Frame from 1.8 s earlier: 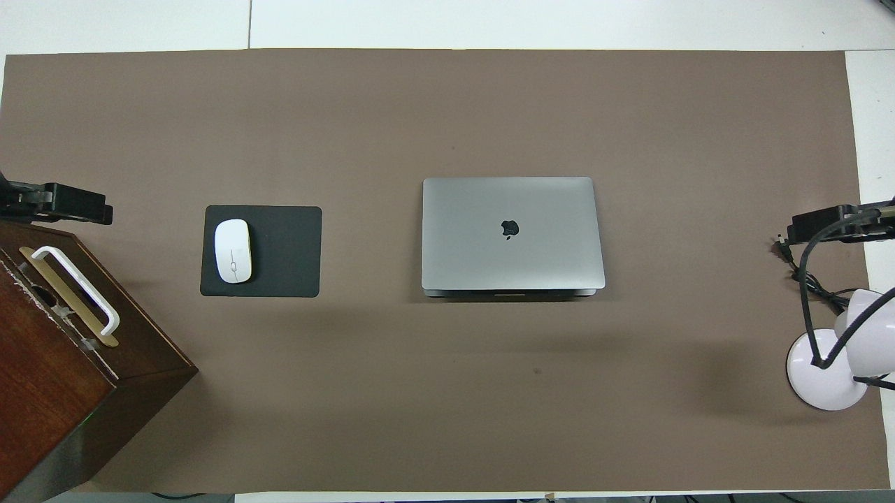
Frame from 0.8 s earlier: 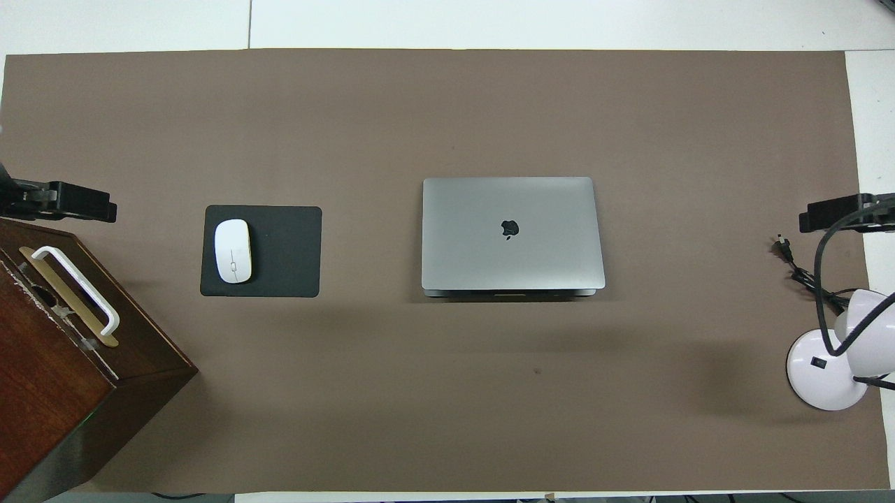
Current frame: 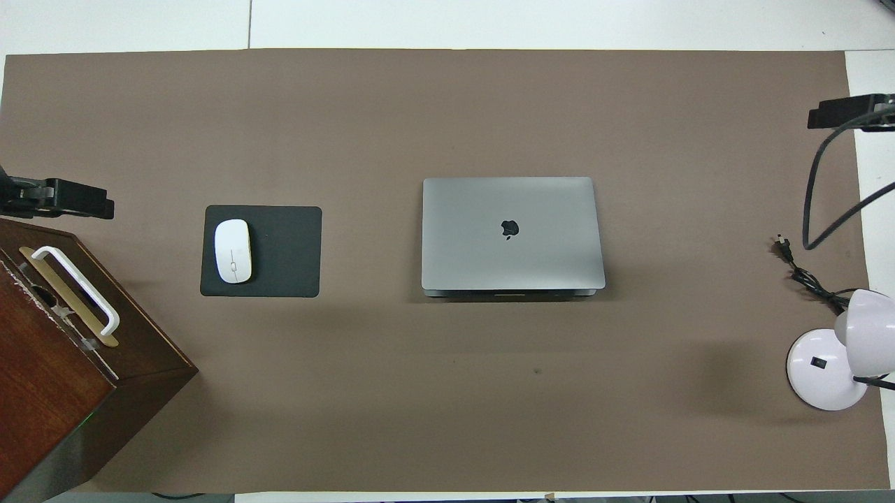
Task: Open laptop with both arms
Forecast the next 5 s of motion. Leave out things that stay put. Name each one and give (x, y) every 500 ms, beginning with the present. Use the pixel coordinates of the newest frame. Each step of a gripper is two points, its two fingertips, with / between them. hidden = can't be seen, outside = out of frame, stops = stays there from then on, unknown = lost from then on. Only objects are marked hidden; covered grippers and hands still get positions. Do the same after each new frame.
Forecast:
robot's left gripper: (105, 209)/(29, 209) (76, 194)/(60, 194) (104, 186)/(103, 186) (210, 211)/(210, 211) (286, 245)/(285, 245) (349, 269)/(349, 269) (388, 286)/(387, 286) (414, 303)/(414, 303) (423, 291)/(423, 291) (427, 279)/(426, 278) (424, 272)/(424, 272)
robot's right gripper: outside/(818, 118) (789, 74)/(741, 65) (664, 100)/(623, 85) (592, 162)/(561, 141) (558, 243)/(534, 216) (552, 285)/(532, 253) (551, 312)/(530, 280) (552, 317)/(531, 286) (552, 317)/(530, 286) (559, 301)/(538, 269) (563, 292)/(542, 261)

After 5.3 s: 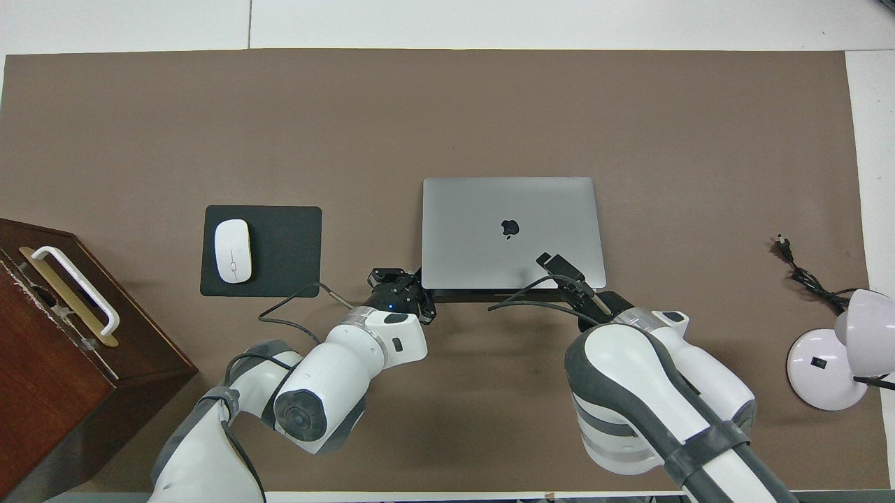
silver laptop: (512, 236) (513, 236) (513, 236) (513, 234) (513, 228) (515, 214) stops
robot's left gripper: (424, 270)/(423, 269) (424, 270)/(423, 269) (424, 270)/(423, 269) (424, 270)/(424, 269) (424, 270)/(424, 269) (424, 270)/(424, 269) (424, 270)/(424, 269) (424, 270)/(424, 269) (424, 269)/(424, 269) (422, 264)/(422, 264) (394, 257)/(394, 257)
robot's right gripper: (562, 290)/(541, 258) (559, 283)/(538, 252) (550, 268)/(530, 236) (538, 209)/(517, 175) (551, 170)/(532, 133) (549, 145)/(530, 108) (548, 137)/(528, 101) (512, 151)/(497, 106) (566, 54)/(536, 12) (690, 29)/(638, 25) (766, 153)/(692, 162)

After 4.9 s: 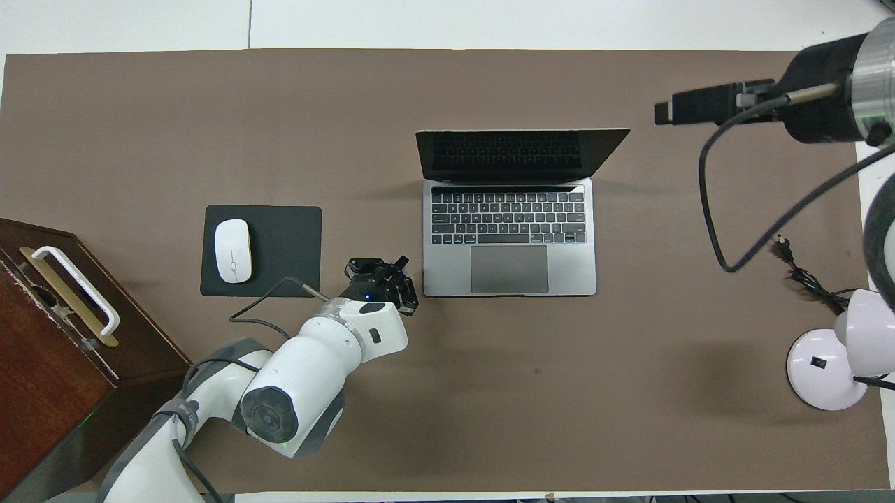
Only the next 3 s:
robot's left gripper: (404, 259)/(404, 259) (366, 256)/(365, 255) (299, 227)/(277, 220) (209, 214)/(143, 205) (100, 203)/(26, 204) (71, 196)/outside (76, 204)/outside
robot's right gripper: (729, 112)/(664, 116) (847, 200)/(760, 210) outside/(828, 201) outside/(826, 205) (887, 215)/(808, 214) stops

